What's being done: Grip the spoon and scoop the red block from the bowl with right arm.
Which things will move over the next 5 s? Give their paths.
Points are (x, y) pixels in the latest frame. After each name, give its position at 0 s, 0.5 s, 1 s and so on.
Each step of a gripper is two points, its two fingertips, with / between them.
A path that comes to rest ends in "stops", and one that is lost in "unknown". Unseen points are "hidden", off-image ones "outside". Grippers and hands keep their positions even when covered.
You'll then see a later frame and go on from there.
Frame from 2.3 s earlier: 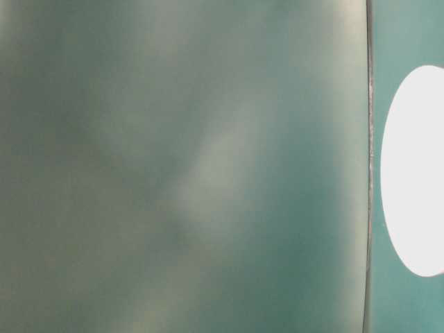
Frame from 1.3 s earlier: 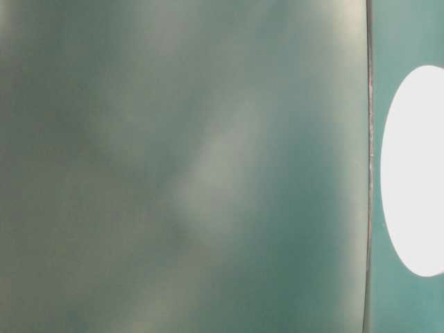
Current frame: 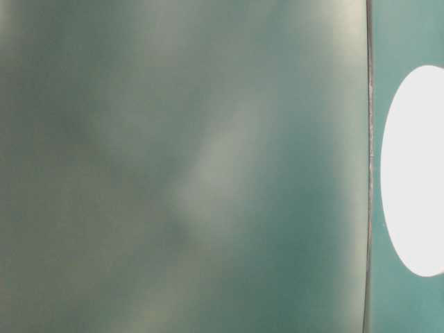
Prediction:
red plastic spoon: hidden hidden hidden hidden (426, 37) (341, 47) (300, 62) (334, 73) (371, 88) (391, 106) (411, 124)
black robot gripper: outside outside outside outside outside outside outside (285, 24)/(292, 23) (320, 53)/(323, 51) (350, 76)/(353, 73) (381, 98)/(382, 95)

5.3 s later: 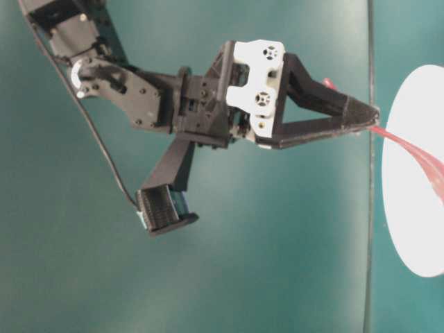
red plastic spoon: (404, 144) (402, 121) (400, 107) (413, 123) (411, 144) (407, 160) (402, 175) (409, 155) (407, 139) (380, 138) (367, 139)
small red-orange block: hidden hidden hidden hidden hidden hidden (432, 241) (432, 220) (423, 202) (384, 198) (369, 195)
black robot gripper: (377, 119)/(379, 116) (371, 97)/(372, 94) (366, 83)/(367, 80) (387, 102)/(388, 99) (387, 122)/(388, 119) (378, 132)/(379, 129) (368, 141)/(371, 139) (379, 118)/(382, 115) (382, 98)/(386, 96) (362, 92)/(367, 90) (349, 91)/(354, 89)

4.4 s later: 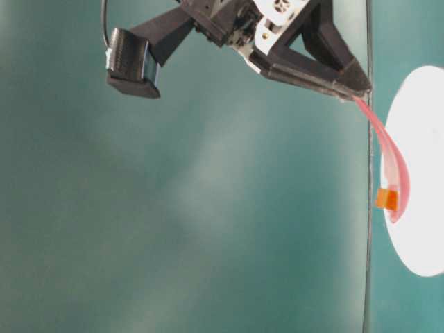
red plastic spoon: (383, 138) (370, 139) (357, 140) (341, 141) (314, 140) (288, 140) (274, 140) (273, 141) (272, 139) (271, 137) (269, 135)
small red-orange block: (387, 199) (372, 195) (357, 192) (340, 189) (314, 189) (287, 189) (273, 189) (272, 190) (271, 189) (270, 187) (268, 185)
black robot gripper: (365, 92)/(369, 90) (352, 92)/(356, 89) (339, 91)/(343, 89) (323, 90)/(328, 88) (295, 90)/(300, 87) (268, 89)/(273, 87) (254, 90)/(259, 88) (252, 91)/(258, 89) (251, 90)/(257, 88) (250, 87)/(255, 85) (248, 85)/(253, 83)

